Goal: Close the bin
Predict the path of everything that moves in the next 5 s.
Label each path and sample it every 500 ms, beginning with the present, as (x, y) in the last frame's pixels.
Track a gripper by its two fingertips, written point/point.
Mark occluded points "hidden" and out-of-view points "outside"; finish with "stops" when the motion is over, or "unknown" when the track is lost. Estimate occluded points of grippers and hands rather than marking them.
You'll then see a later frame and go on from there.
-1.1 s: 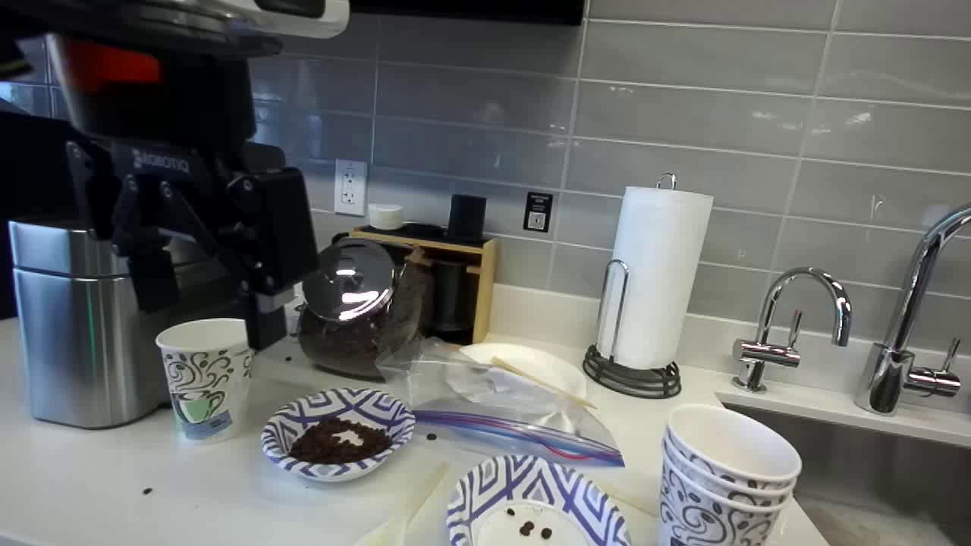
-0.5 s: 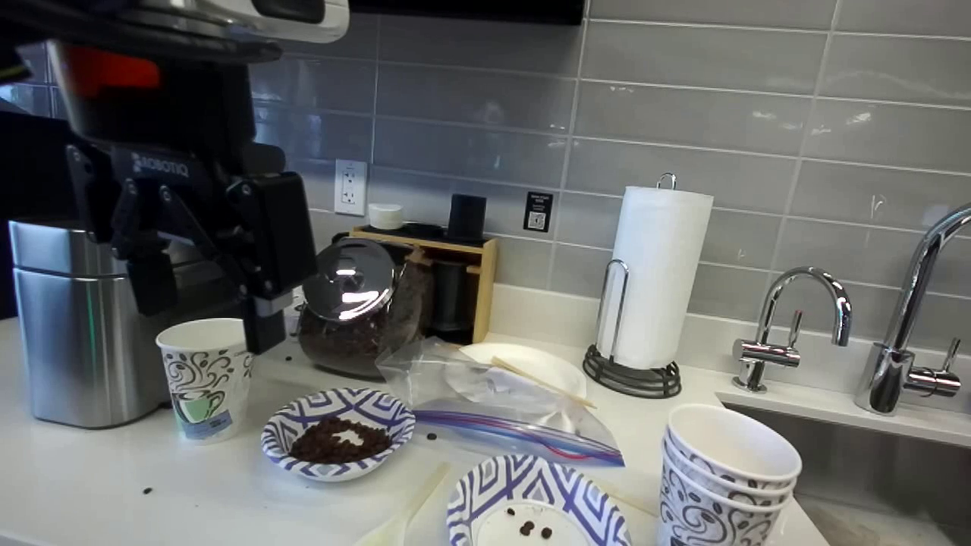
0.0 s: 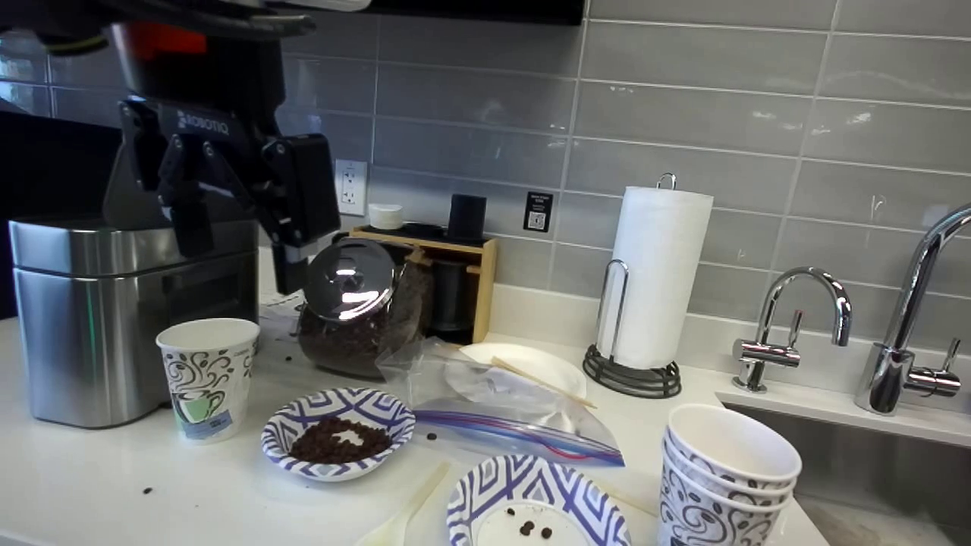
dark bin lid: (193, 179) (193, 179) (193, 179) (193, 179) (193, 179) (192, 179) (187, 176) (172, 173) (140, 211) stops
gripper: (294, 289)/(203, 257) (306, 245)/(231, 203) (254, 204)/(187, 143) (214, 175)/(153, 98) (191, 165)/(135, 83) (159, 145)/(107, 60) (147, 137)/(97, 50) (120, 133)/(68, 45) (104, 131)/(50, 44) (106, 132)/(53, 44) (127, 140)/(73, 57)

